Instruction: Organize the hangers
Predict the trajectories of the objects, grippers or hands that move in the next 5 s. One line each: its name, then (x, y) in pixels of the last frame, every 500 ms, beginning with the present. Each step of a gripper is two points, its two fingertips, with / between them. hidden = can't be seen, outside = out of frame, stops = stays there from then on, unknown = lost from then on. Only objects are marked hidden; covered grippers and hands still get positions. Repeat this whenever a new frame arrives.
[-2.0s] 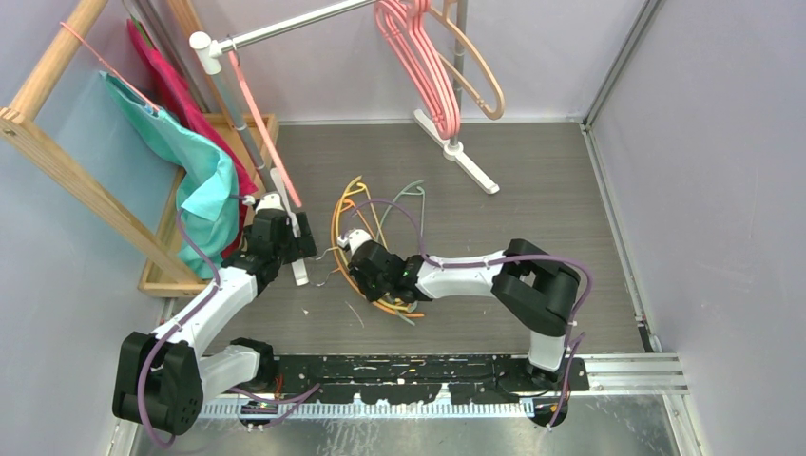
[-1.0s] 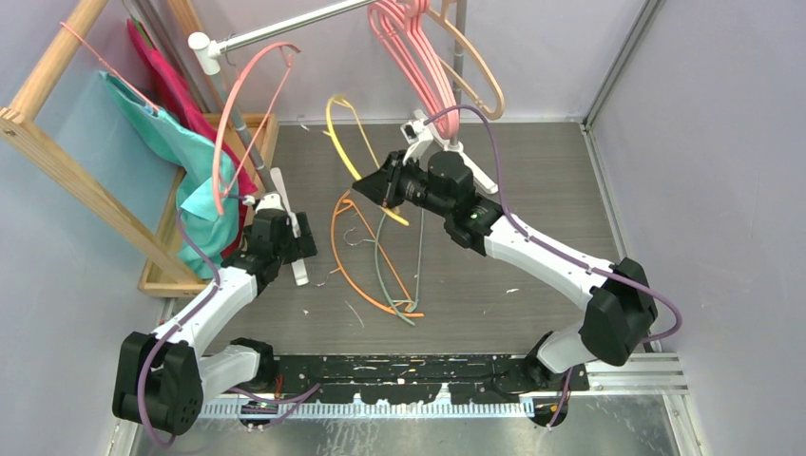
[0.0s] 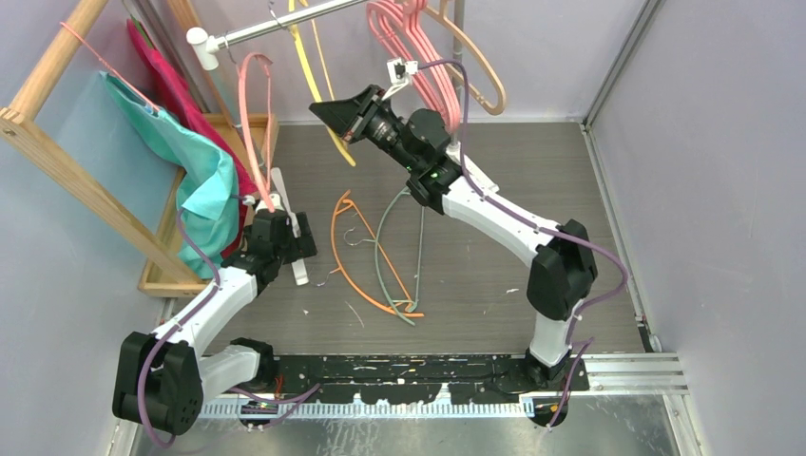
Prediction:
yellow hanger: (316, 76) (289, 99) (276, 92) (288, 106) (293, 111) (296, 111) (297, 108) (295, 110) stops
green hanger: (399, 251) (399, 251) (399, 251) (399, 251) (399, 251) (399, 251) (407, 243) (420, 224) (404, 184) (384, 134) (359, 115)
robot's right gripper: (311, 106)/(313, 106) (288, 129)/(290, 129) (297, 151)/(308, 150) (345, 162)/(373, 154) (372, 259)/(396, 247) (377, 286)/(394, 276) (383, 283)/(386, 282) (413, 247)/(414, 247) (400, 209)/(401, 208) (381, 163)/(382, 162) (357, 144)/(358, 144)

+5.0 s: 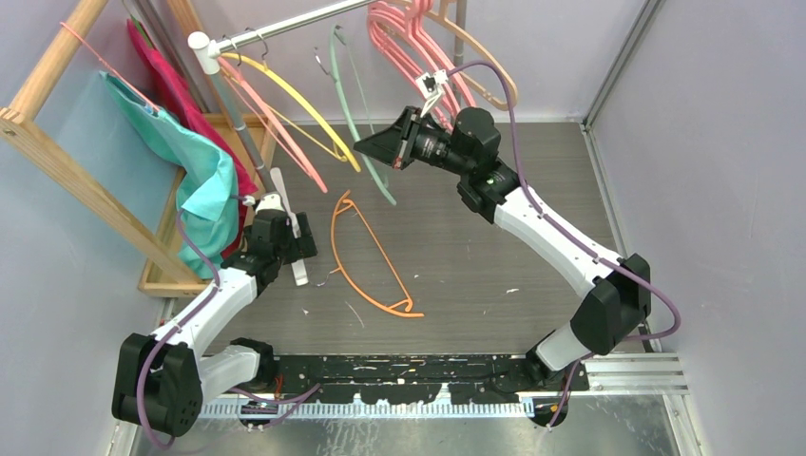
yellow hanger: (291, 111) (290, 108) (291, 112) (290, 117) (291, 120) (285, 118) (283, 120) (282, 120) stops
green hanger: (356, 113) (331, 88) (315, 88) (312, 97) (316, 102) (320, 106) (319, 109) (315, 111) (313, 111) (307, 111) (300, 112)
orange hanger: (368, 258) (368, 258) (368, 258) (368, 258) (368, 258) (368, 258) (368, 258) (369, 258) (379, 256) (416, 238) (396, 216)
robot's right gripper: (356, 144)/(357, 144) (332, 121)/(333, 121) (314, 117)/(315, 117) (320, 131)/(335, 127) (361, 165)/(389, 152) (368, 281)/(388, 262) (370, 309)/(385, 291) (369, 310)/(381, 296) (375, 299)/(376, 299) (412, 270)/(413, 270) (394, 244)/(395, 244)

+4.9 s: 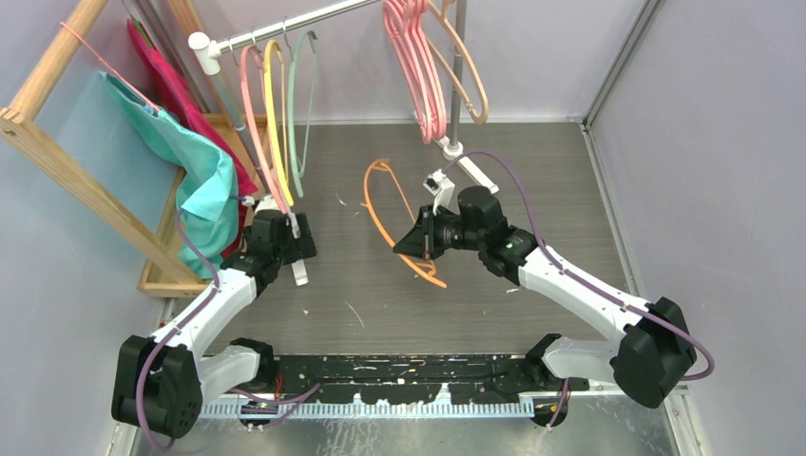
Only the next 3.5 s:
orange hanger: (397, 223) (390, 168) (373, 118) (349, 95) (343, 90) (332, 94) stops
robot's right gripper: (396, 248)/(396, 248) (388, 198)/(388, 198) (366, 148)/(366, 148) (340, 118)/(340, 118) (328, 110)/(329, 110) (334, 116)/(352, 120) (365, 184)/(396, 175) (410, 227)/(445, 217)

